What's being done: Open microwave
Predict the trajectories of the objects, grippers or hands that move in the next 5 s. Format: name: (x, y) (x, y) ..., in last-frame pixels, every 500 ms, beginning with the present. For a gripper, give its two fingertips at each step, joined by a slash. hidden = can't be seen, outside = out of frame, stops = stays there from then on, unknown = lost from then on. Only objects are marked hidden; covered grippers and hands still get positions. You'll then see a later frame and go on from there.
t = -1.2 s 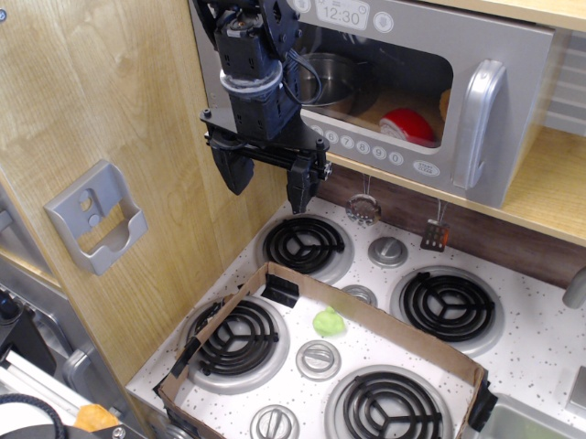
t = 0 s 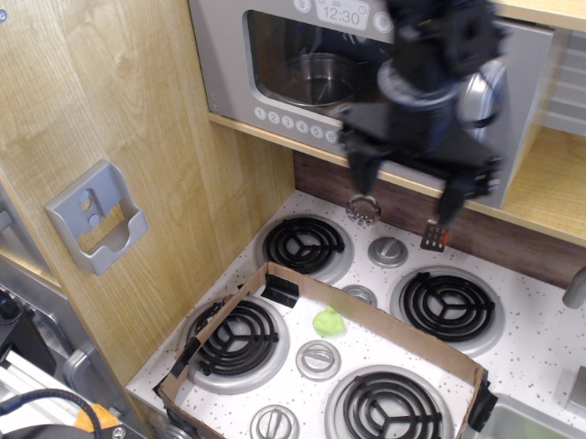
grey microwave door: (363, 83) (363, 83) (363, 83) (363, 83) (360, 88) (357, 95) stops
black robot gripper: (363, 193)/(444, 222) (393, 166)/(466, 198) (398, 138)/(467, 167) (420, 131)/(488, 159) (423, 143)/(477, 165) (420, 161)/(459, 175) (410, 209)/(475, 227) (433, 266)/(523, 289) (501, 254)/(573, 287) (559, 213)/(584, 246) (543, 172)/(584, 207)

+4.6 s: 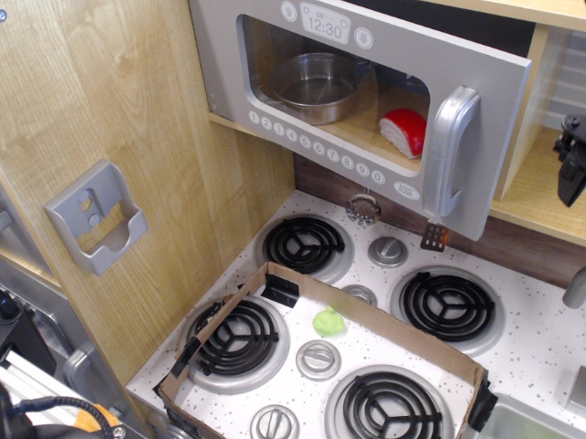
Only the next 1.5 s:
grey microwave door: (354, 98) (354, 98) (350, 103) (325, 125)
black robot gripper: (567, 205)/(584, 238) (537, 164)/(584, 200) (499, 165)/(554, 205) (423, 186)/(476, 231)

